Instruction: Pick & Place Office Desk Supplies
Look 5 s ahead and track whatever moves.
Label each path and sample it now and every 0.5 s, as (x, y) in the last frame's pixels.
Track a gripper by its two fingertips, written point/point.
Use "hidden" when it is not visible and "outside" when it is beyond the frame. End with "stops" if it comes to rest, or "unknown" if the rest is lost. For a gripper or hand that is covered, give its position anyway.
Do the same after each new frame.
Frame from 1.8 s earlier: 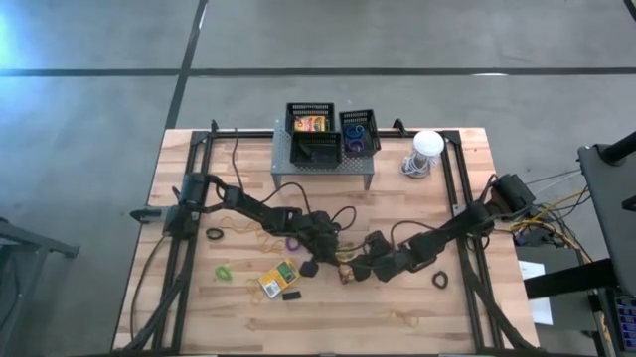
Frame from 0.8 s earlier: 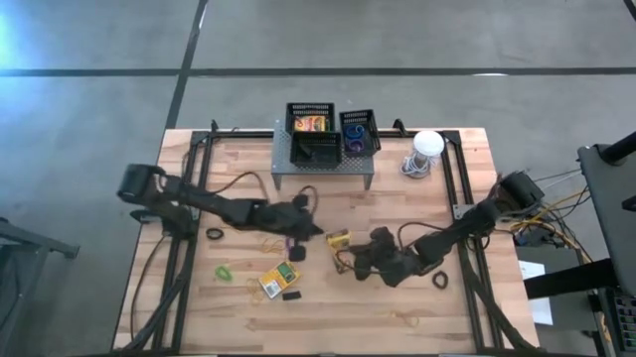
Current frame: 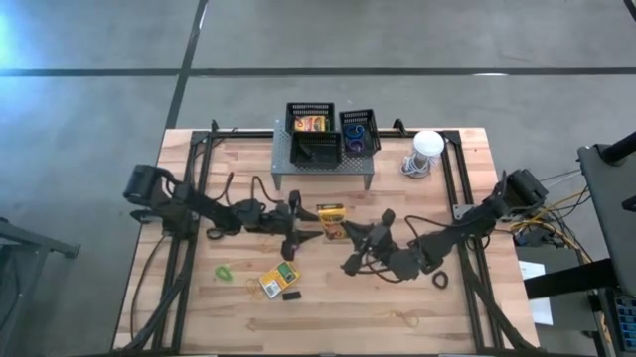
yellow crayon box: (333, 221) (324, 222) (321, 227) (318, 229) (315, 231) (313, 228) (311, 225) (310, 205) (314, 120) (306, 115) (305, 115)
robot's left gripper: (324, 221)/(323, 234) (328, 226)/(327, 234) (319, 236)/(319, 238) (311, 235)/(311, 237) (311, 235)/(311, 237) (311, 235)/(311, 237) (303, 222)/(303, 233) (285, 221)/(284, 233) stops
robot's right gripper: (343, 222)/(343, 222) (336, 223)/(336, 223) (339, 232)/(341, 228) (333, 232)/(338, 219) (325, 236)/(328, 219) (318, 235)/(319, 227) (326, 240)/(326, 240) (323, 210)/(323, 210) (324, 120)/(324, 120) (310, 111)/(310, 111) (312, 115)/(315, 114)

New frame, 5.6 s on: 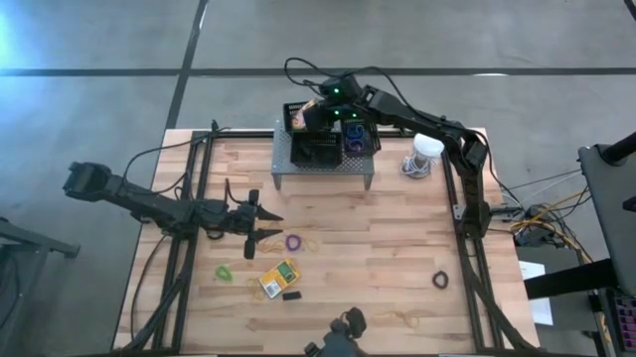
yellow rubber band: (305, 244) (305, 244) (305, 244) (305, 244) (305, 244) (305, 243) (306, 232) (306, 185) (308, 146) (314, 145) (316, 149)
robot's right gripper: (308, 114)/(316, 110) (319, 109)/(328, 101) (313, 178)/(318, 164) (306, 246)/(307, 232) (302, 241)/(303, 230) (313, 239)/(313, 239) (310, 229)/(310, 229) (309, 161)/(309, 161) (325, 123)/(325, 123) (325, 139)/(325, 139) (327, 146)/(332, 140)

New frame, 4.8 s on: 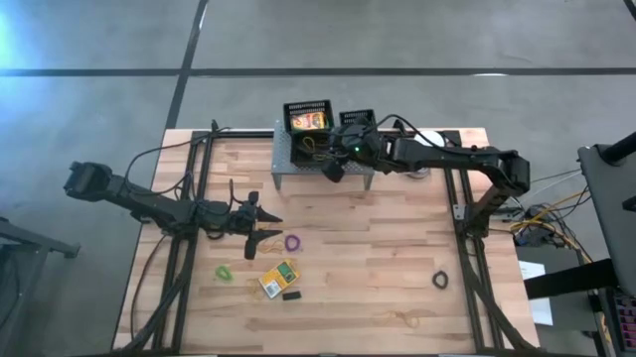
yellow rubber band: (270, 244) (270, 244) (270, 244) (270, 244) (270, 244) (270, 244) (270, 244) (280, 235) (296, 221) (309, 185) (321, 148)
robot's left gripper: (283, 222)/(282, 232) (283, 220)/(283, 231) (284, 214)/(283, 226) (281, 207)/(285, 217) (252, 224)/(256, 233) (261, 223)/(264, 232) (264, 230)/(265, 233) (274, 223)/(274, 223) (300, 210)/(300, 210) (305, 199)/(305, 200) (323, 141)/(323, 141)
robot's right gripper: (328, 144)/(330, 141) (325, 166)/(330, 157) (337, 253)/(337, 245) (346, 253)/(346, 248) (346, 250)/(347, 245) (345, 248)/(345, 243) (343, 246)/(344, 241) (343, 245)/(344, 241) (343, 245)/(344, 241) (342, 243)/(343, 239) (341, 240)/(342, 236)

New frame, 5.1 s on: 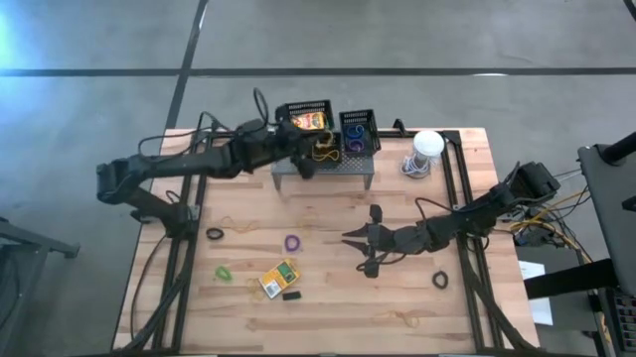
yellow rubber band: (324, 141) (320, 149) (311, 151) (305, 151) stops
purple hair tie: (292, 242) (292, 242) (292, 242) (292, 242) (292, 242) (292, 242) (292, 242) (299, 242) (307, 240) (314, 238) (317, 236)
robot's left gripper: (324, 132)/(324, 132) (319, 140)/(319, 140) (308, 136)/(312, 143) (285, 150)/(289, 157) (275, 199)/(277, 206) (287, 230)/(287, 237) (293, 230)/(294, 238) (297, 238)/(297, 239) (316, 226)/(317, 228) stops
robot's right gripper: (341, 240)/(342, 236) (341, 240)/(342, 236) (341, 240)/(342, 236) (341, 240)/(342, 236) (342, 240)/(342, 236) (341, 239)/(342, 236) (340, 237)/(341, 233) (341, 237)/(341, 233) (331, 239)/(332, 235) (322, 238)/(324, 229) (315, 240)/(317, 234)

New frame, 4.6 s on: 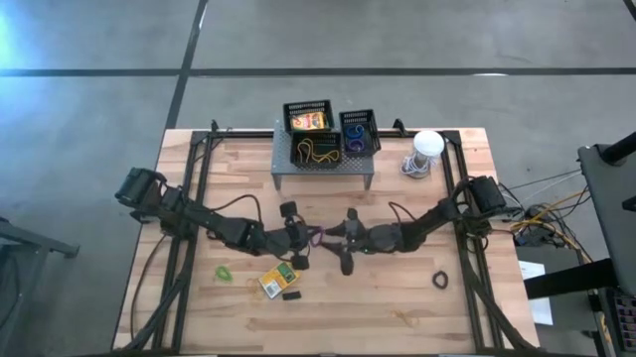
purple hair tie: (316, 237) (317, 236) (327, 227) (344, 181) (356, 132) (356, 134) stops
robot's left gripper: (320, 228)/(320, 230) (319, 227)/(320, 230) (316, 228)/(318, 239) (308, 224)/(311, 234) stops
robot's right gripper: (318, 242)/(320, 232) (316, 239)/(317, 236) (325, 239)/(326, 237) (344, 182)/(345, 181) (359, 134)/(361, 133) (363, 129)/(368, 125) (357, 132)/(363, 125) (355, 218)/(358, 209) (407, 302)/(412, 294) (428, 294)/(434, 287) (432, 288)/(436, 283)

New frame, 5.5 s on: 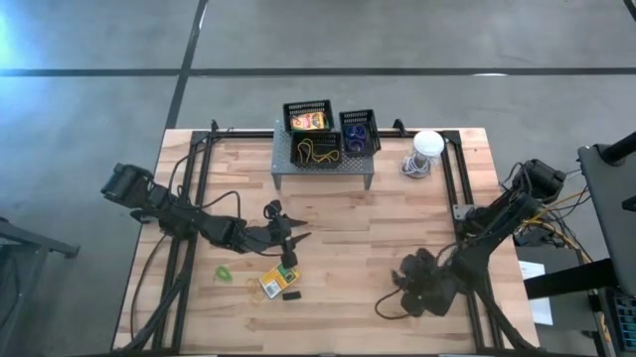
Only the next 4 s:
black hair tie: (397, 279) (346, 213) (353, 144) (356, 133) (355, 138) stops
robot's left gripper: (308, 223)/(311, 233) (308, 223)/(311, 233) (308, 223)/(311, 233) (308, 209)/(312, 218) stops
robot's right gripper: (397, 284)/(397, 284) (345, 221)/(345, 221) (351, 139)/(352, 139) (355, 133)/(356, 133) (362, 142)/(364, 140) (352, 171)/(355, 164) (376, 284)/(376, 278) (400, 318)/(398, 305) (398, 318)/(396, 308)

